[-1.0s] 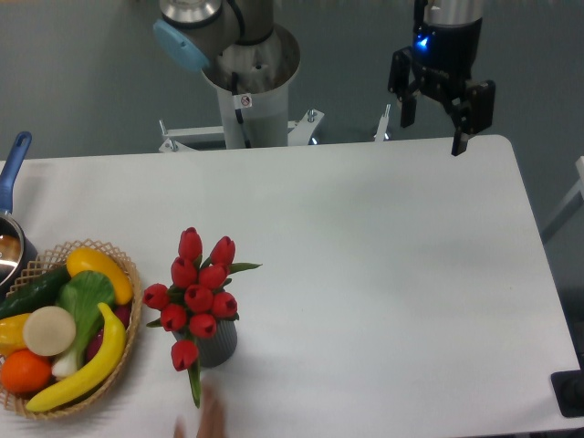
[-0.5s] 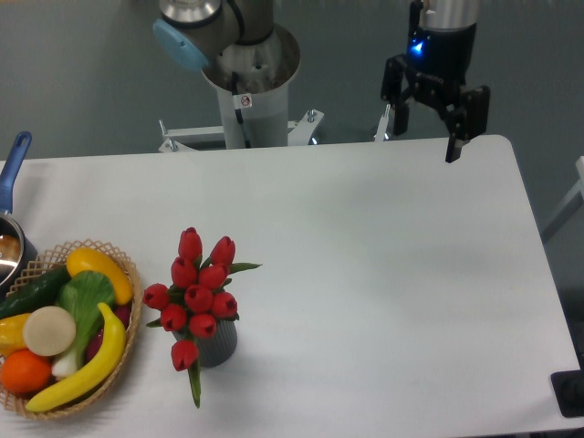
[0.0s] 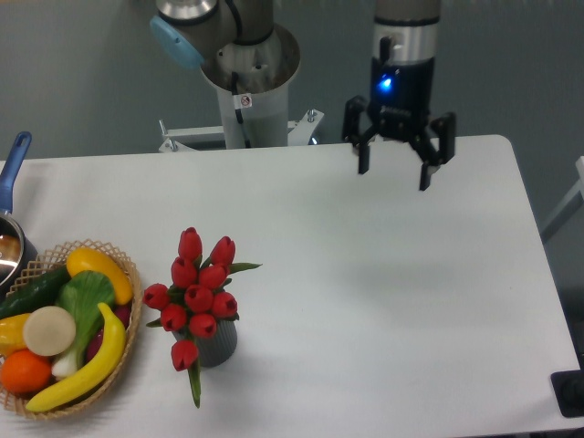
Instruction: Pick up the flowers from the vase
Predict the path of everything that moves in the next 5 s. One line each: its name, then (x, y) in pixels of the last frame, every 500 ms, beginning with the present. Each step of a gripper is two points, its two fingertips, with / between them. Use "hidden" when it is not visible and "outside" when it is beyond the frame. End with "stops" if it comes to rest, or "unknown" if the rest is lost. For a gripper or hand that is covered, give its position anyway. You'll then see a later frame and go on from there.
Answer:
red tulip bouquet: (198, 299) (198, 299) (198, 299) (198, 299) (198, 299) (198, 299) (197, 302) (193, 308) (190, 303) (185, 289) (177, 260)
gripper: (424, 185)/(367, 171) (353, 226)/(302, 206) (299, 254)/(252, 222) (256, 276)/(214, 238) (244, 310)/(205, 268) (234, 319)/(197, 276) (222, 327)/(187, 281) (209, 319)/(193, 298) (205, 314)/(192, 296) (203, 306)/(189, 288) (194, 277)/(177, 258)

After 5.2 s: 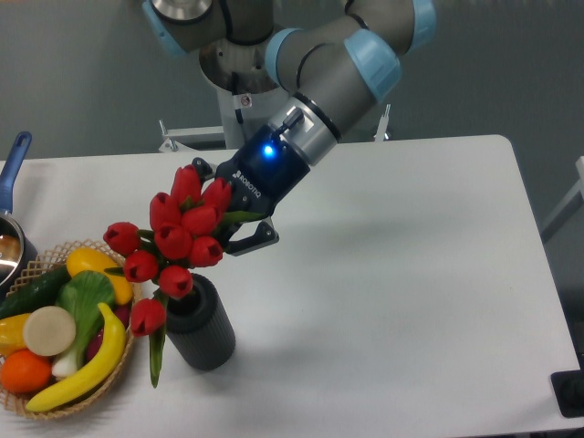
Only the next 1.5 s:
red tulip bouquet: (174, 247) (198, 226) (261, 210) (437, 198)
gripper: (189, 264)/(171, 244) (205, 254)/(184, 234) (252, 234)/(225, 214) (435, 211)/(404, 198)

